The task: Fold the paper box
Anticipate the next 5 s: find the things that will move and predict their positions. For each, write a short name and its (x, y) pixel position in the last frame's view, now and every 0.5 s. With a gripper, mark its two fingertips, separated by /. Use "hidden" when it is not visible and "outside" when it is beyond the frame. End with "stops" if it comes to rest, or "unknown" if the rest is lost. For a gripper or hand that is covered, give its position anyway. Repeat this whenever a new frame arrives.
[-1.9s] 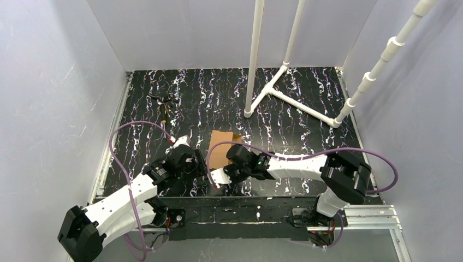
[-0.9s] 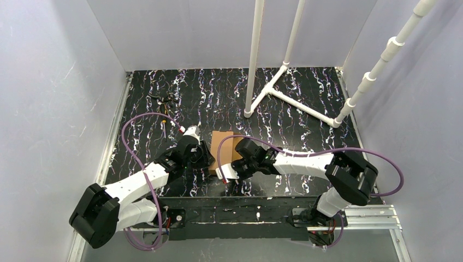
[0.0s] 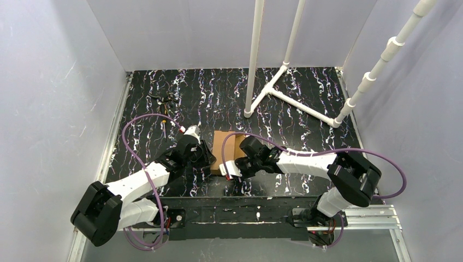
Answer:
robot's right gripper: (235, 175)/(235, 175) (238, 181)/(237, 178) (237, 181)/(235, 175) (236, 179)/(236, 178) (236, 172)/(236, 172) (237, 169)/(237, 169) stops

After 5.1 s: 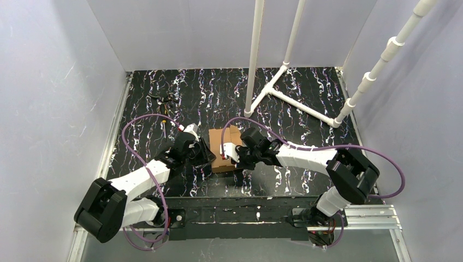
robot's left gripper: (210, 157)/(214, 156) (211, 157)/(215, 156) (212, 157)/(215, 156) (211, 157)/(215, 155) (209, 159)/(217, 157) (200, 152)/(216, 148) (208, 147)/(222, 143) (215, 143)/(224, 141) stops
robot's right gripper: (237, 166)/(237, 166) (237, 167)/(237, 167) (234, 167)/(234, 167) (239, 163)/(239, 153) (253, 145)/(260, 139) (248, 137)/(256, 133) (244, 136)/(252, 132) (241, 131)/(248, 128) (240, 131)/(244, 128) (244, 130)/(245, 129) (244, 132)/(245, 131)

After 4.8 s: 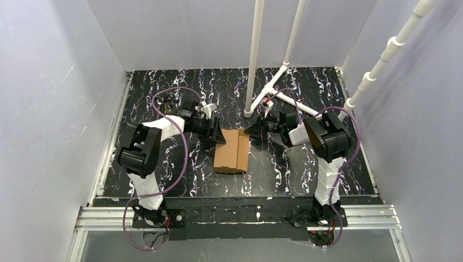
robot's left gripper: (217, 143)/(225, 142) (217, 143)/(225, 143) (217, 144)/(225, 143) (217, 145)/(225, 144) (217, 145)/(225, 143) (211, 137)/(225, 137) (215, 136)/(233, 146) (218, 138)/(236, 148) (219, 139)/(238, 148) (218, 139)/(236, 146) (218, 139)/(235, 145)
robot's right gripper: (245, 130)/(245, 129) (243, 132)/(243, 131) (240, 134)/(241, 132) (241, 133)/(241, 133) (242, 136)/(242, 136) (242, 135)/(242, 135) (242, 135)/(242, 135) (242, 135)/(242, 135) (242, 135)/(242, 135) (243, 137)/(243, 137) (244, 141)/(244, 141)

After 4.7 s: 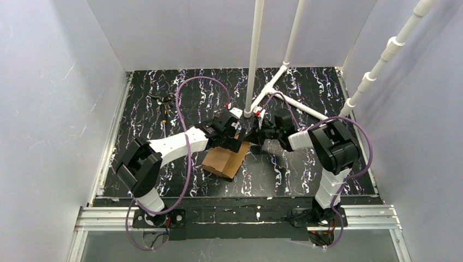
robot's left gripper: (218, 139)/(236, 146) (218, 139)/(235, 145) (219, 139)/(235, 145) (219, 140)/(235, 146) (220, 140)/(236, 146) (221, 140)/(237, 146) (221, 139)/(237, 145) (216, 133)/(235, 137) (202, 143)/(219, 143) (206, 149)/(223, 148) (210, 150)/(226, 149)
robot's right gripper: (243, 138)/(243, 138) (245, 141)/(245, 141) (244, 141)/(244, 141) (243, 141)/(243, 141) (242, 141)/(242, 141) (242, 140)/(242, 140) (244, 140)/(247, 133) (253, 137)/(253, 137) (253, 151)/(253, 151) (250, 153)/(250, 153) (247, 150)/(247, 150)

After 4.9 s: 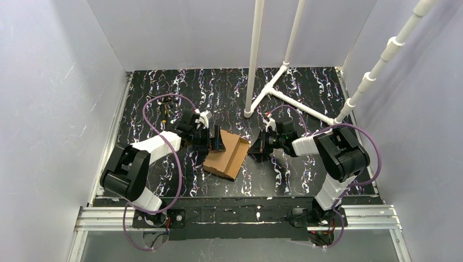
brown cardboard box: (227, 155) (227, 155) (227, 154) (228, 154) (228, 154) (230, 153) (233, 152) (236, 151) (235, 151) (232, 148) (233, 147)
robot's left gripper: (209, 150)/(225, 149) (212, 151)/(227, 149) (215, 150)/(229, 149) (215, 150)/(229, 148) (216, 149)/(230, 147) (221, 149)/(234, 147) (223, 148)/(236, 145) (223, 147)/(235, 142) (223, 146)/(234, 142) (224, 143)/(233, 139) (219, 144)/(231, 139)
robot's right gripper: (248, 151)/(248, 151) (245, 148)/(245, 148) (243, 148)/(243, 148) (250, 145)/(254, 146) (244, 147)/(247, 148) (244, 147)/(246, 148) (244, 145)/(248, 145) (253, 149)/(253, 149) (246, 169)/(246, 169) (237, 162)/(237, 162) (258, 137)/(258, 137)

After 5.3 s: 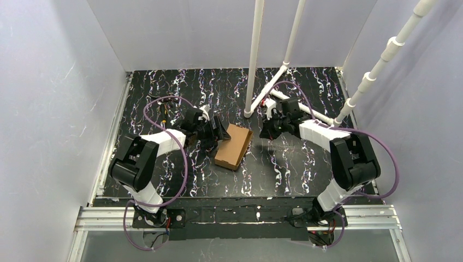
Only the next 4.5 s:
robot's left gripper: (218, 142)/(230, 137) (225, 139)/(236, 135) (222, 140)/(234, 136) (216, 151)/(226, 148) (227, 161)/(233, 159) (220, 154)/(230, 150) (225, 140)/(235, 136) (222, 143)/(233, 139) (211, 147)/(223, 142) (218, 152)/(220, 151)
robot's right gripper: (260, 136)/(260, 136) (248, 136)/(248, 136) (260, 132)/(260, 132) (254, 156)/(254, 156) (247, 167)/(247, 167) (263, 152)/(263, 152) (259, 135)/(259, 135) (258, 128)/(258, 128) (253, 141)/(263, 133) (258, 138)/(260, 136)

